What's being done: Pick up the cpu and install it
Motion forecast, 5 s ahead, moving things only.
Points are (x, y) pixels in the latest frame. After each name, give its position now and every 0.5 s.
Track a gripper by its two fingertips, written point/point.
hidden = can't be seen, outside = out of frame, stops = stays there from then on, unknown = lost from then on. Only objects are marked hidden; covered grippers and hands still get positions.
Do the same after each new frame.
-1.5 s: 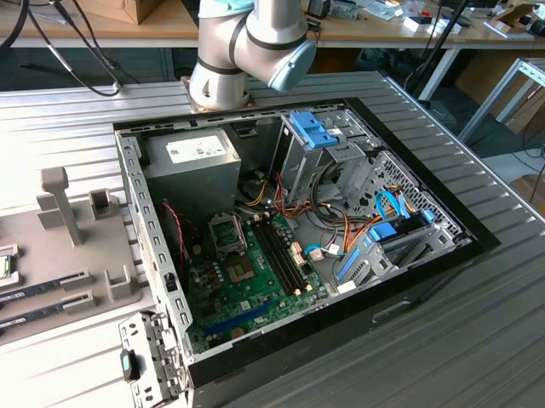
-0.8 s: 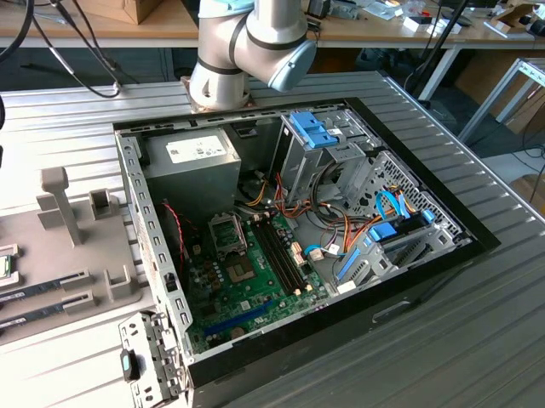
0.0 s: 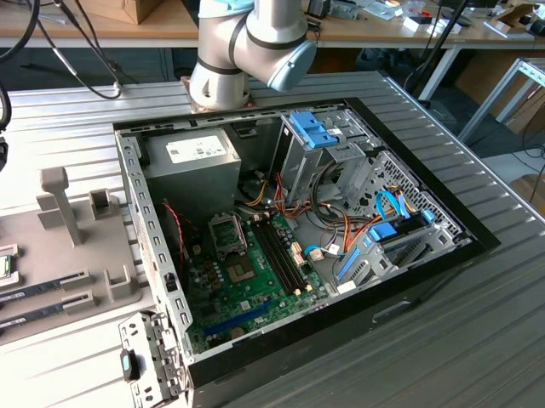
gripper: outside outside outside outside outside outside outside outside (2, 206)/outside (3, 209)/outside (5, 211)/outside

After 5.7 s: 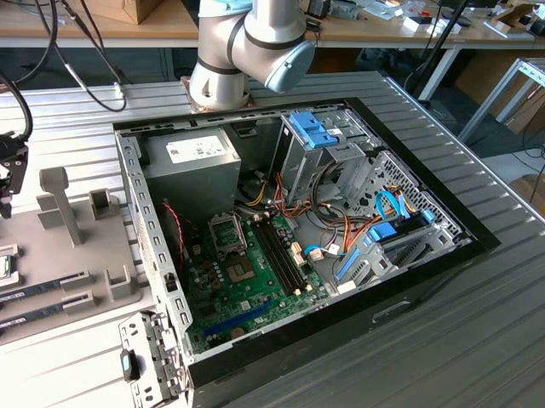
gripper: (6, 213)/outside (7, 214)/outside (7, 215)/outside (8, 216)/outside (9, 217)/outside (10, 218)/outside (10, 219)/outside stops

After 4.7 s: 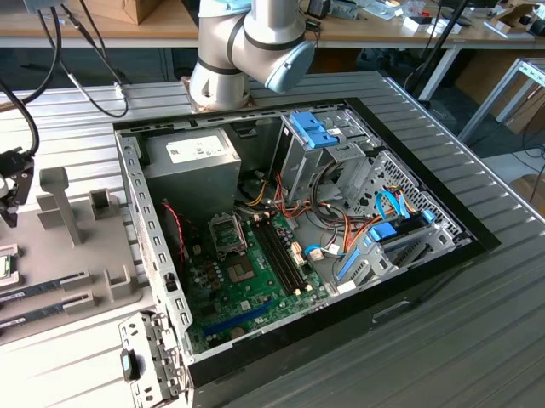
gripper: (12, 222)/outside (13, 223)/outside (13, 224)/outside (14, 225)/outside (14, 225)/outside (12, 226)/outside (7, 229)/outside (7, 232)/outside (1, 237)/outside outside outside

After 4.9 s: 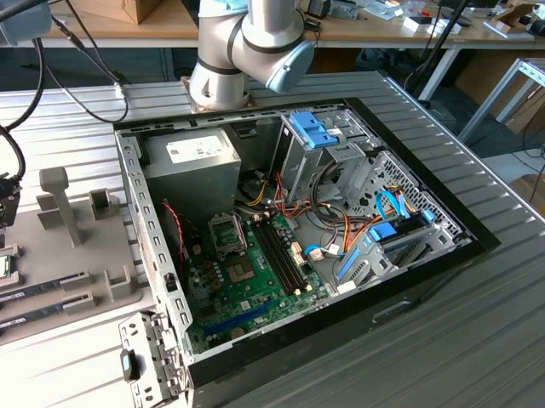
gripper: outside (7, 241)/outside (8, 241)/outside (8, 243)/outside (8, 247)/outside (9, 249)/outside (11, 253)/outside (12, 259)/outside (14, 262)/outside stops

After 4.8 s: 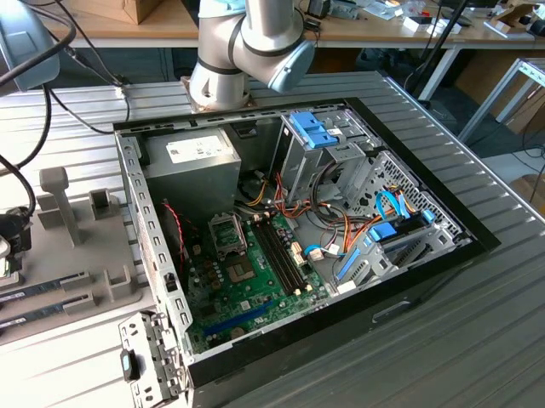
gripper: (16, 265)/outside (17, 266)/outside (16, 266)/outside (13, 268)/outside (13, 268)/outside (13, 268)/outside (12, 267)/outside (11, 264)/outside (10, 262)/outside (9, 259)/outside (8, 257)/outside

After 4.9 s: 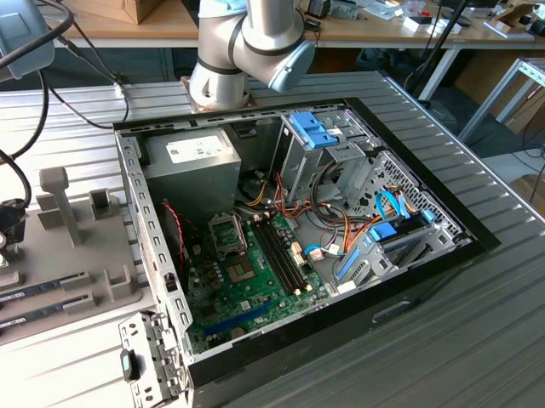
gripper: (8, 257)/outside (7, 255)/outside (6, 253)/outside (5, 251)/outside (4, 249)/outside (3, 247)/outside (1, 245)/outside outside outside outside outside

